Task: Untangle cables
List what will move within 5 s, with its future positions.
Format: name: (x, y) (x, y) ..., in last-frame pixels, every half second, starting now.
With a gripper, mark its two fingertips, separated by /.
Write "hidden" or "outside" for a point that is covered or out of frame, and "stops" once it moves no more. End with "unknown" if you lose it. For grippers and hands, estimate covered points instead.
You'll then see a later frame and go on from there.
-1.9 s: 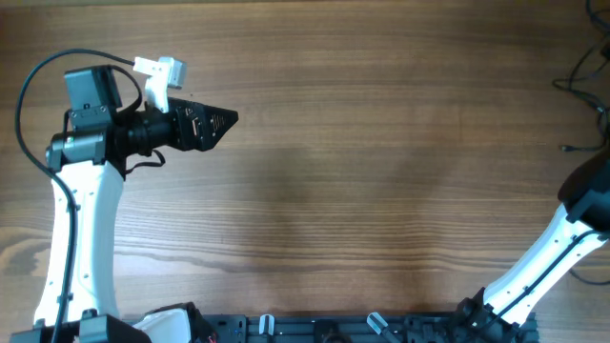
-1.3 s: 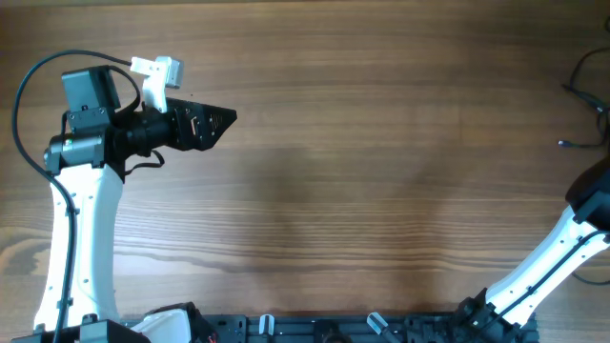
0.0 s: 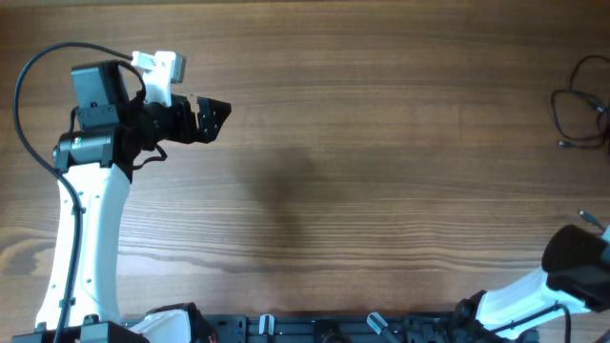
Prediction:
robot's left gripper: (189, 100)/(230, 107) (198, 103)/(242, 108) (189, 108)/(240, 112) (192, 176)/(240, 180) (207, 189)/(252, 197) (213, 173)/(258, 184) (215, 162)/(260, 175) (215, 162)/(260, 175) (215, 162)/(260, 175) (211, 171)/(257, 185) (200, 188)/(247, 202)
robot's right gripper: outside (558, 39)/outside (461, 118)/(518, 126) (429, 183)/(478, 187) (404, 196)/(449, 186) (412, 174)/(460, 165) (420, 167)/(469, 161) (419, 172)/(468, 167) stops

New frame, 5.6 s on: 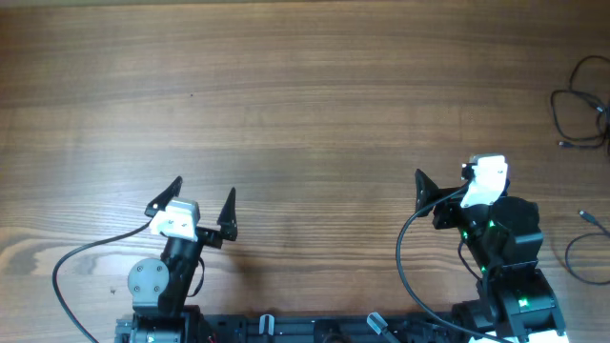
robot's left gripper: (182, 178)/(232, 189) (173, 179)/(224, 185) (154, 182)/(206, 181) stops
robot's right gripper: (419, 173)/(468, 167) (419, 173)/(468, 167) (419, 173)/(468, 167) (419, 173)/(468, 167) (419, 172)/(468, 167) (432, 180)/(484, 176) (439, 175)/(494, 171) stops

